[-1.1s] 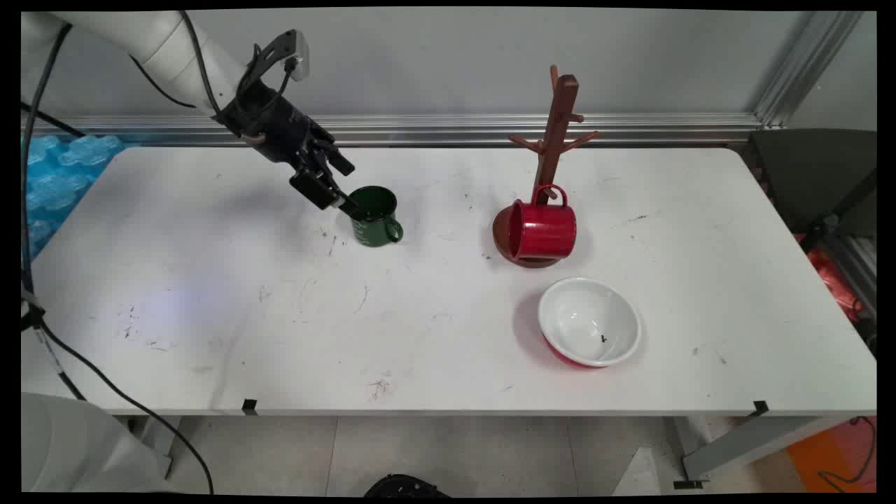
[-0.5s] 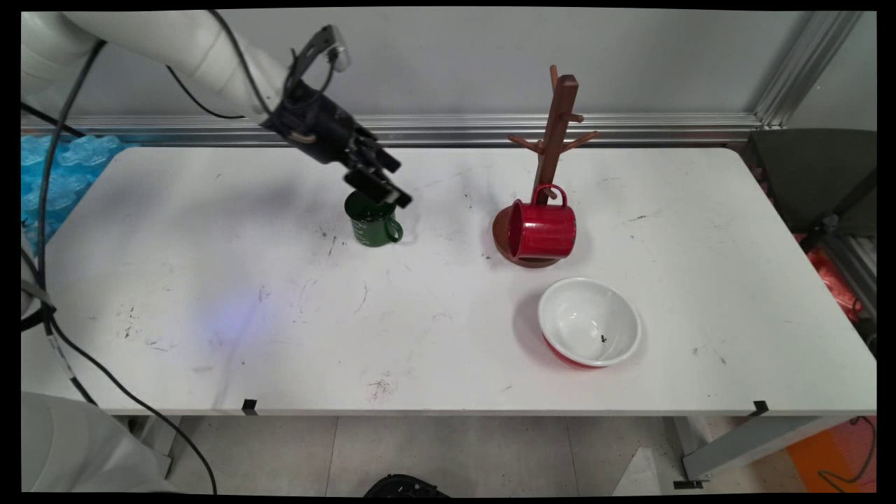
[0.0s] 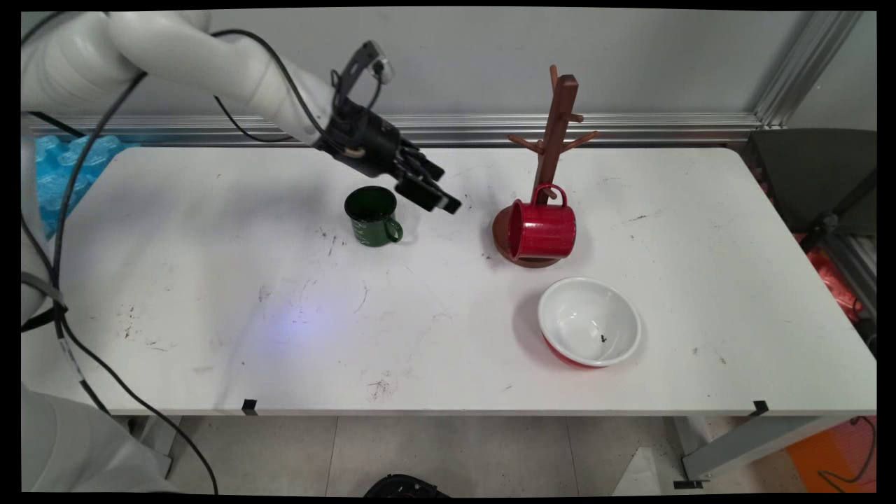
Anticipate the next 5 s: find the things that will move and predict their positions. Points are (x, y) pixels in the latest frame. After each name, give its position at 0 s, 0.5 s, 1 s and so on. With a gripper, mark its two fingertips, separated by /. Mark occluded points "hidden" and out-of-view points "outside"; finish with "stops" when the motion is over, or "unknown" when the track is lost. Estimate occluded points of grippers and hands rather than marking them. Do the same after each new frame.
robot gripper: (458, 209)/(442, 174) (500, 220)/(477, 187) (517, 234)/(495, 205) (527, 247)/(508, 223) (532, 254)/(513, 232) (535, 250)/(515, 231) (539, 242)/(519, 224) (539, 236)/(527, 226) (540, 233)/(534, 229) stops

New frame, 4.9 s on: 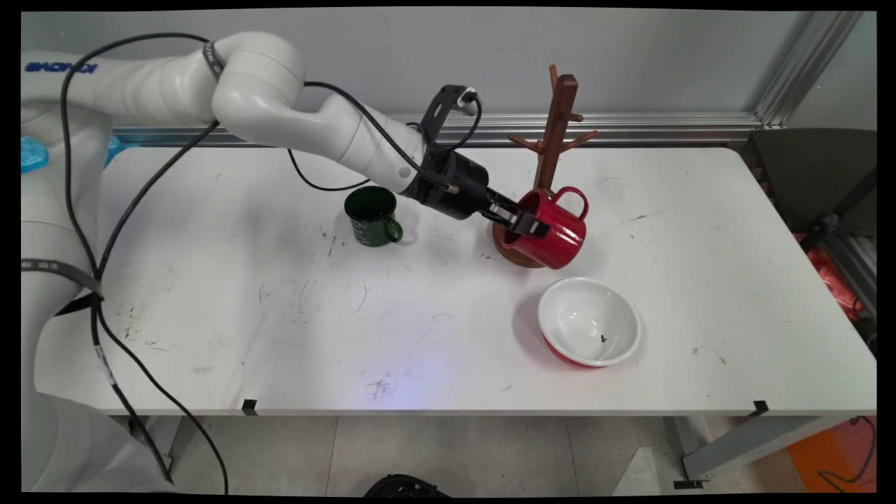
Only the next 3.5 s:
red mug: (547, 228) (540, 224) (524, 220) (485, 227) (441, 231) (397, 233) (371, 238) (370, 245)
robot gripper: (547, 232)/(542, 228) (541, 225)/(537, 220) (526, 220)/(522, 215) (484, 227)/(482, 221) (435, 233)/(436, 228) (386, 240)/(389, 234) (357, 247)/(361, 241) (356, 255)/(360, 250)

